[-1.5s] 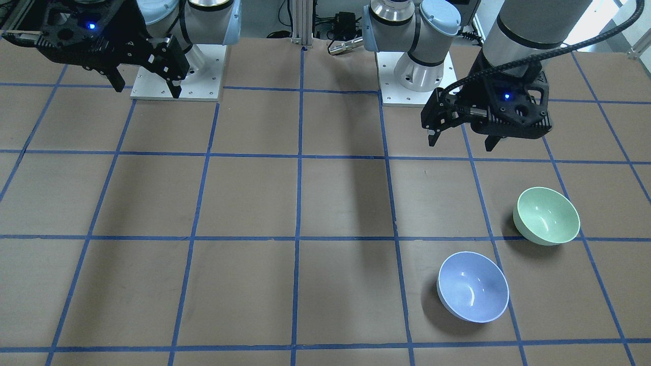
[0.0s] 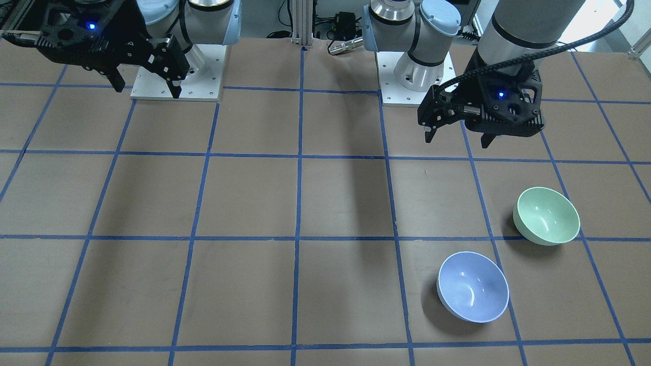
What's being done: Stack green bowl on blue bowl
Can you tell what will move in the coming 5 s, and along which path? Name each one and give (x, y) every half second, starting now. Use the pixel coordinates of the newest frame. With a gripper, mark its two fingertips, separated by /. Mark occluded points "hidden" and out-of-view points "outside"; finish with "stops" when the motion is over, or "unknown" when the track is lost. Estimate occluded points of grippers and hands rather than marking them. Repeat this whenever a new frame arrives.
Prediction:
robot's left gripper: (479, 145)/(428, 140) (497, 151)/(446, 145) (551, 176)/(507, 172) (581, 190)/(543, 188) (588, 203)/(556, 199) (587, 218)/(557, 212) (578, 224)/(551, 218) (569, 223)/(544, 218) (559, 222)/(543, 219) (552, 221)/(549, 221) (553, 221)/(551, 221)

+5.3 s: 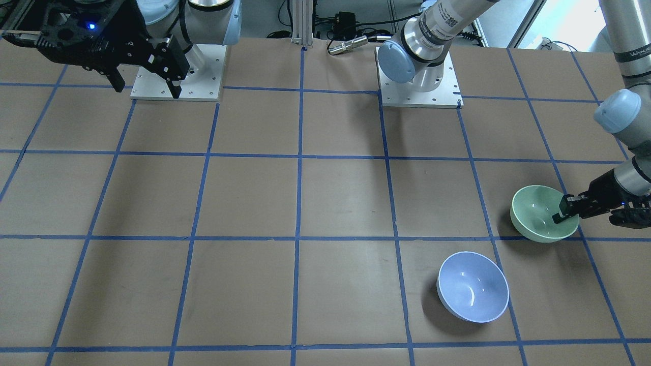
green bowl: (544, 213) (549, 213) (553, 215) (529, 234) (512, 247) (498, 258) (486, 268) (481, 274) (476, 280) stops
robot's left gripper: (555, 222)/(553, 221) (565, 222)/(563, 221) (565, 225)/(563, 224) (544, 245)/(541, 245) (521, 261)/(518, 260) (507, 271)/(504, 271) (501, 273)/(498, 273) (502, 276)/(499, 276) (502, 278)/(498, 277) (513, 277)/(490, 275) (524, 266)/(490, 263)

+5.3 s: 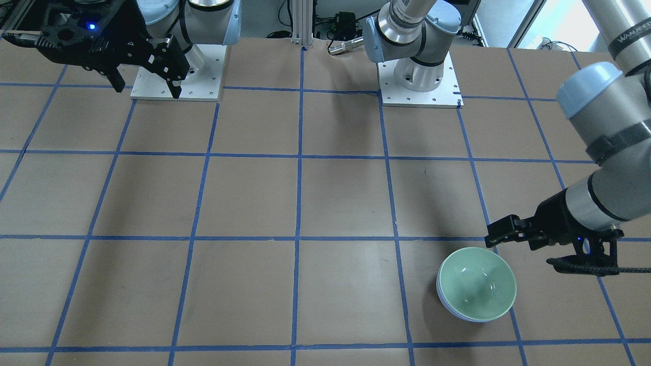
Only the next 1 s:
robot's left gripper: (527, 246)/(487, 244) (513, 193)/(463, 191) (479, 138)/(429, 134)

